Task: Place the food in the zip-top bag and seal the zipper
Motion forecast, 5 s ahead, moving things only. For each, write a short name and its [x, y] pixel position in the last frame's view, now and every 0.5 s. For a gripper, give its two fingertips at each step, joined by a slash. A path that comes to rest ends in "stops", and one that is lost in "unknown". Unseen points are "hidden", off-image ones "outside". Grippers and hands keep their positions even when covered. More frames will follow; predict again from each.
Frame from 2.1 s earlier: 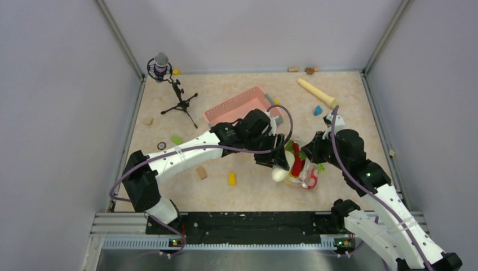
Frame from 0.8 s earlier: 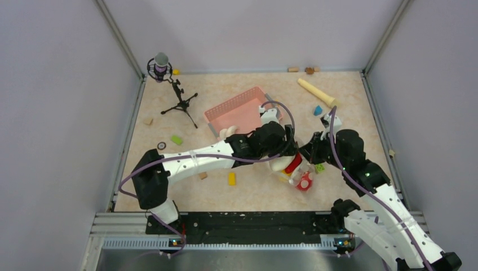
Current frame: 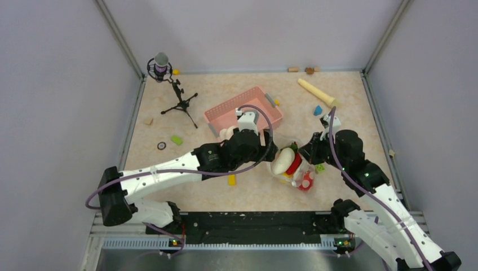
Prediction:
clear zip-top bag: [292, 166] [293, 167] [289, 167] [282, 160] [282, 160] [287, 165] stops
red spotted toy mushroom: [305, 182] [305, 182] [299, 182] [283, 177] [287, 179] [300, 184] [307, 184] stops
yellow toy lemon: [286, 175] [286, 175] [280, 176] [270, 169] [273, 166] [281, 173] [285, 180] stops
orange toy fruit: hidden hidden hidden [272, 147] [276, 149] [279, 157] stops
robot's left gripper: [257, 147]/[277, 148] [262, 155]/[271, 156] [269, 155]/[269, 155] [264, 133]/[264, 133] [268, 141]/[269, 141] [256, 143]/[274, 149] [238, 153]/[259, 159] [215, 119]/[236, 117] [219, 120]/[237, 119] [220, 126]/[237, 126] [223, 130]/[236, 130]

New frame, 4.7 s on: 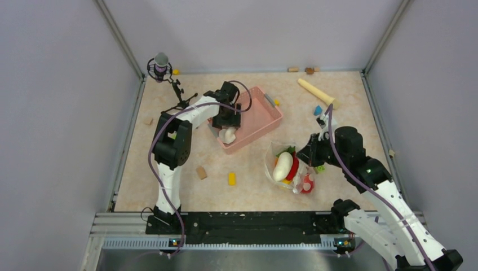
cream toy garlic: [227, 135] [228, 136] [228, 138] [227, 138] [244, 139] [268, 145] [288, 152] [293, 155] [292, 157] [291, 161] [290, 164]
robot's left gripper: [221, 129]/[236, 129] [226, 130]/[236, 130] [232, 132]/[233, 132] [232, 132]/[233, 132] [242, 118]/[243, 118] [274, 138]/[275, 139] [298, 151]/[298, 152] [299, 153]/[299, 154] [294, 147]/[299, 157] [285, 144]/[296, 160] [271, 141]/[286, 155]

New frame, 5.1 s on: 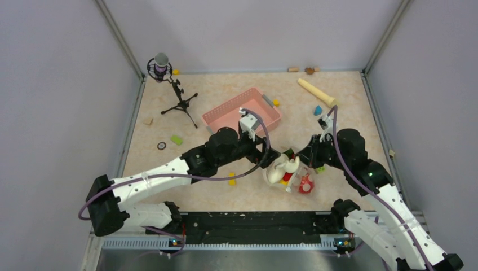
clear zip-top bag: [291, 170] [291, 169] [291, 170] [289, 167] [289, 161] [289, 157] [286, 155] [273, 162] [276, 164] [285, 158] [293, 155]
white toy radish: [278, 168] [278, 168] [277, 168] [277, 166] [280, 161] [282, 153] [281, 147] [280, 155] [286, 157] [295, 156] [304, 156]
cream toy garlic: [290, 164] [290, 163] [290, 163] [291, 162] [295, 155] [296, 152] [294, 155] [281, 175] [283, 175] [287, 173] [290, 171]
red toy chili pepper: [290, 170] [290, 169] [289, 169] [289, 169] [290, 167] [289, 160] [287, 154] [274, 163] [277, 164] [283, 161] [289, 158]
red spotted toy mushroom: [305, 185] [305, 184] [305, 185] [304, 184] [293, 184] [293, 179] [293, 174] [262, 182] [265, 180] [271, 175] [277, 171]
yellow toy lemon: [283, 180] [283, 180] [283, 180] [283, 180] [280, 177] [281, 171] [280, 165] [261, 166] [264, 164] [272, 158] [282, 152]
orange toy fruit: hidden hidden hidden hidden hidden hidden [277, 144] hidden hidden hidden [294, 143]
robot's left gripper: [264, 141]/[280, 153] [249, 166]/[264, 171] [260, 167]/[268, 168] [266, 170]/[266, 170] [270, 161]/[270, 161] [280, 147]/[280, 147] [271, 145]/[271, 145] [274, 143]/[274, 143] [274, 153]/[274, 153] [268, 149]/[279, 163] [264, 158]/[271, 179]
robot's right gripper: [295, 155]/[295, 155] [295, 154]/[296, 154] [296, 153]/[296, 153] [297, 153]/[297, 153] [305, 143]/[305, 143] [302, 142]/[302, 142] [294, 143]/[294, 143] [288, 154]/[294, 153] [285, 141]/[296, 139] [293, 135]/[293, 135] [322, 135]/[322, 135]

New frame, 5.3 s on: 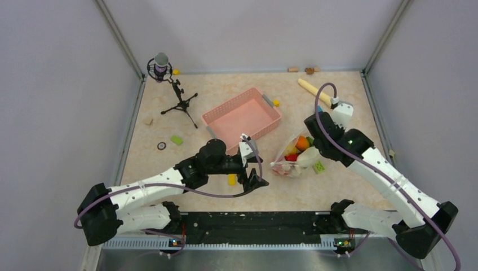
clear zip-top bag: [296, 156] [297, 156] [298, 156] [297, 157] [293, 159] [289, 163] [289, 164] [288, 164] [288, 164] [287, 165] [282, 166]
white toy radish: [308, 157] [309, 160] [309, 162] [307, 164] [303, 167] [299, 169] [300, 170] [300, 171] [300, 171] [299, 170] [293, 171]
cream toy garlic: [293, 171] [294, 172] [295, 173] [293, 173] [289, 174] [285, 176] [285, 177] [285, 178] [284, 179] [282, 179] [277, 178]
red toy chili pepper: [292, 157] [295, 157] [297, 157] [296, 159] [289, 162] [284, 164] hidden hidden hidden hidden [276, 166]
red spotted toy mushroom: [280, 168] [281, 168] [282, 168] [281, 169] [276, 171] [272, 174] [272, 175] [272, 175] [271, 176] [270, 176] [265, 176]
yellow toy lemon: [290, 150] [292, 150] [293, 151] [292, 153] [285, 156] [283, 158] hidden hidden hidden hidden hidden
orange toy fruit: [301, 143] [302, 143] [302, 144] [302, 146] [298, 148] [293, 151] hidden hidden hidden hidden hidden
robot's left gripper: [263, 162]/[269, 183] [269, 164]/[274, 181] [277, 165]/[279, 172] [278, 167]/[278, 167] [274, 161]/[274, 161] [271, 162]/[271, 162] [271, 164]/[271, 164] [271, 164]/[271, 164] [270, 166]/[270, 166] [270, 167]/[270, 167] [261, 163]/[261, 163]
robot's right gripper: [323, 138]/[324, 138] [323, 143]/[323, 143] [321, 145]/[321, 145] [320, 146]/[324, 147] [295, 141]/[307, 133] [272, 162]/[273, 147] [265, 170]/[265, 160] [269, 168]/[268, 159] [269, 164]/[268, 162] [268, 164]/[268, 163] [266, 159]/[267, 158]

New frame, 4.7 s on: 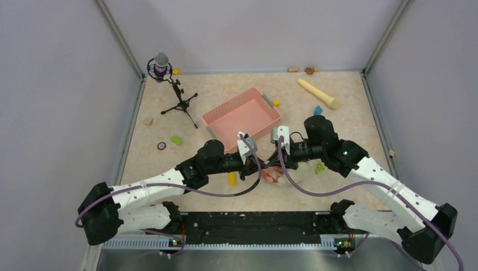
clear zip-top bag: [285, 165] [280, 166] [276, 168] [275, 166] [274, 165] [272, 164] [270, 164] [257, 160] stops
white toy radish: [298, 170] [290, 172] [285, 170] [283, 169] [281, 168] [280, 168] [277, 167] [265, 164] stops
cream toy garlic: [281, 178] [274, 178] [271, 177] [269, 176] [268, 175] [267, 174] [263, 173] [250, 168] stops
red toy chili pepper: hidden [276, 166] [272, 162] [271, 162] [270, 161] [268, 160] [265, 159] [254, 154] [251, 155] stops
red spotted toy mushroom: [269, 176] [263, 176] [258, 175] [257, 174] [256, 174] [255, 173] [252, 172] [239, 166] stops
yellow toy lemon: hidden hidden [267, 159] [265, 159] [264, 158] [262, 157] [260, 155] [249, 151] [247, 152] stops
orange toy fruit: hidden hidden [283, 156] [283, 155] [281, 153] [280, 153] [278, 153] [267, 150] [264, 152] stops
robot's left gripper: [268, 165]/[268, 165] [259, 162]/[259, 162] [253, 158]/[253, 158] [251, 155]/[251, 155] [249, 155]/[249, 155] [247, 154]/[247, 154] [243, 151]/[243, 151] [233, 142]/[233, 142] [231, 145]/[231, 145] stops
robot's right gripper: [267, 163]/[267, 162] [268, 158]/[268, 157] [276, 149]/[276, 148] [286, 144]/[286, 144] [291, 141]/[292, 141] [293, 142]/[294, 141] [292, 141]/[293, 141] [307, 143]/[307, 143] [287, 148]/[291, 142] [274, 148]/[277, 140] [273, 147]/[275, 142]

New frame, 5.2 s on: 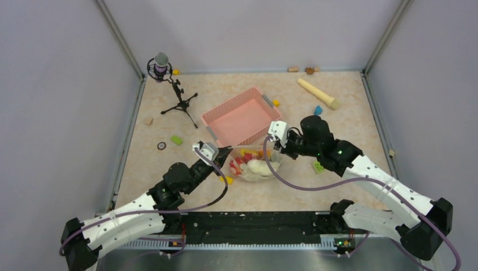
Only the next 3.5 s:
clear zip-top bag: [255, 162] [253, 162] [247, 160] [247, 160] [252, 161] [265, 162] [275, 161] [275, 161]
white toy radish: [262, 167] [261, 167] [254, 166] [254, 165] [259, 165] [271, 165] [282, 165] [282, 165]
cream toy garlic: [247, 170] [245, 169] [237, 167] [237, 167] [242, 168] [255, 169] [265, 168] [265, 168]
red toy chili pepper: [251, 157] [252, 155] [245, 153] [245, 153] [249, 154] [260, 155] [270, 154] [270, 154]
red spotted toy mushroom: [236, 167] [235, 164] [228, 163] [228, 163] [232, 165] [246, 166] [258, 165] [258, 165]
yellow toy lemon: [246, 154] [247, 153] [240, 151] [240, 151] [245, 152] [258, 152] [270, 150] [270, 150]
orange toy fruit: [265, 154] [265, 154] [258, 154] [259, 153] [263, 153] [276, 152] [288, 150] [288, 150]
robot's left gripper: [232, 147]/[232, 147] [228, 142]/[228, 142] [220, 137]/[220, 137] [220, 137]/[220, 137] [224, 140]/[224, 140] [232, 143]/[235, 145] [215, 131]/[235, 140] [188, 119]/[209, 111]
robot's right gripper: [274, 146]/[274, 145] [276, 149]/[276, 148] [286, 155]/[286, 155] [288, 152]/[288, 152] [293, 151]/[293, 151] [307, 140]/[307, 140] [299, 145]/[321, 131] [313, 123]/[339, 125]

